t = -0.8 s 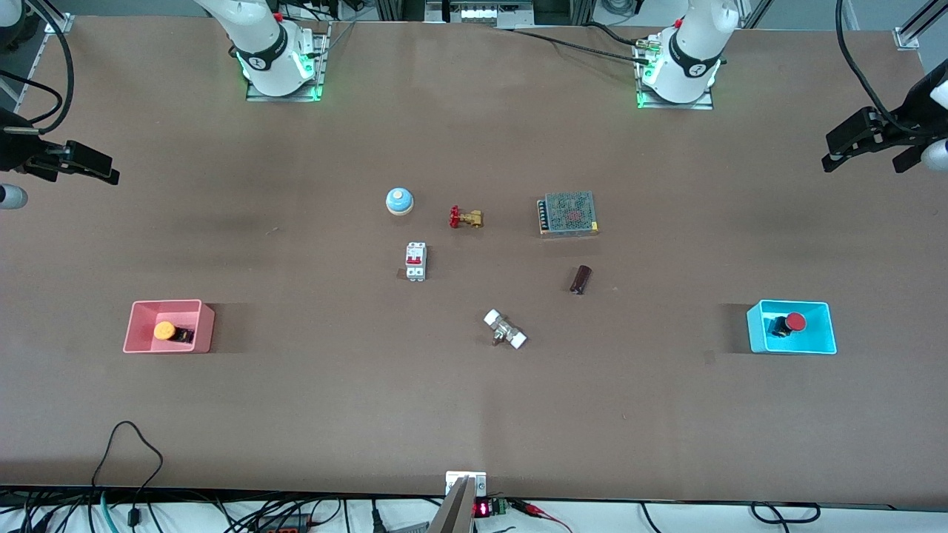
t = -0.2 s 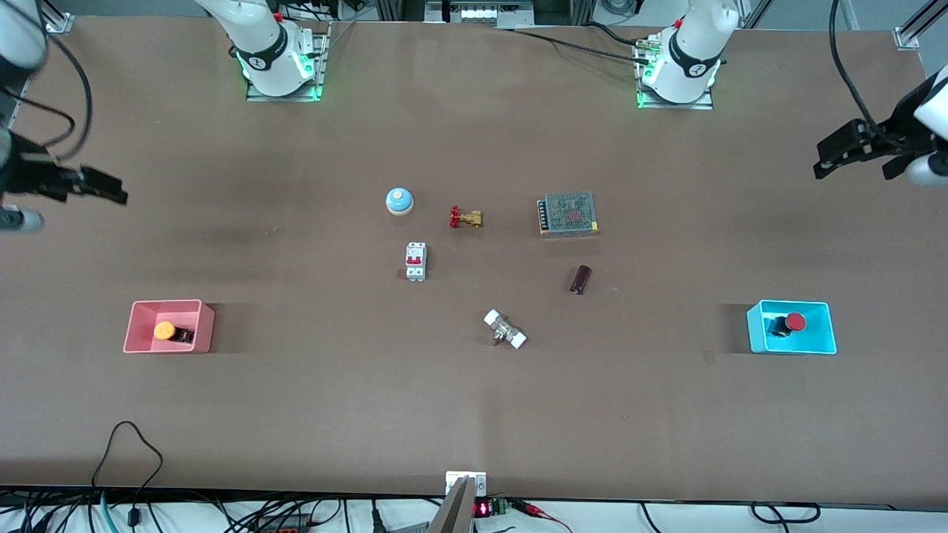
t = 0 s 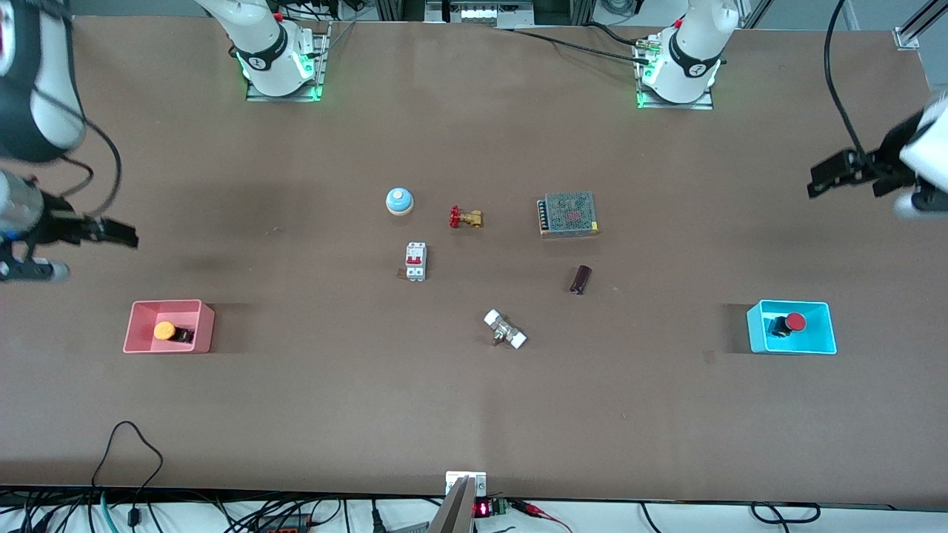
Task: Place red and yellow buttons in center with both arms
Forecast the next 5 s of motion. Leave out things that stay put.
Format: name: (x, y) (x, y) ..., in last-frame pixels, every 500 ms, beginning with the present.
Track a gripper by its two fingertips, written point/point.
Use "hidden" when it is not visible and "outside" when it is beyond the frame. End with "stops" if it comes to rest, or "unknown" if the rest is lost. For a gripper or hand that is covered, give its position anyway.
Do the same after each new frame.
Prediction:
yellow push button: (172, 332) (172, 332) (172, 332) (172, 332) (172, 332) (170, 332) (162, 332) (152, 327) (236, 327) (306, 320) (320, 318)
red push button: (789, 324) (789, 324) (789, 324) (789, 324) (789, 324) (790, 324) (794, 325) (804, 330) (814, 322) (749, 317) (708, 315)
robot's left gripper: (811, 191)/(872, 191) (815, 253)/(868, 251) (797, 296)/(845, 296) (777, 316)/(820, 317) (782, 320)/(824, 322) (782, 321)/(814, 322) (785, 322)/(804, 323) (799, 329)/(818, 330) (809, 319)/(830, 320) (737, 311)/(756, 310) (661, 304)/(679, 301)
robot's right gripper: (80, 238)/(132, 241) (113, 296)/(159, 298) (135, 322)/(178, 321) (138, 332)/(181, 332) (141, 333)/(183, 332) (152, 333)/(177, 333) (151, 335)/(170, 335) (140, 328)/(159, 328) (228, 329)/(247, 328) (300, 323)/(317, 322) (322, 318)/(339, 317)

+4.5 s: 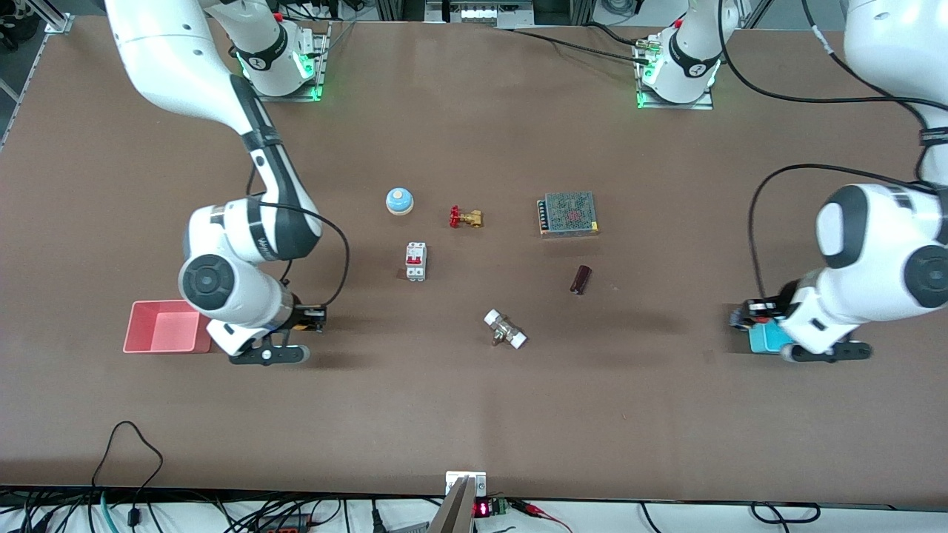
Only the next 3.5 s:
yellow push button: (305, 320) (319, 318) (332, 316) (346, 314) stops
red push button: (752, 317) (712, 315) (671, 313) (630, 311) stops
robot's left gripper: (745, 312)/(765, 311) (668, 304)/(686, 300) (622, 308)/(639, 303) (618, 311)/(646, 303) (647, 316)/(688, 304) (703, 294)/(750, 287) (743, 254)/(797, 249) (767, 218)/(826, 215)
robot's right gripper: (297, 323)/(314, 322) (319, 319)/(336, 318) (319, 316)/(354, 314) (321, 316)/(362, 315) (260, 303)/(308, 307) (169, 273)/(220, 284) (44, 239)/(100, 246) (62, 222)/(119, 225)

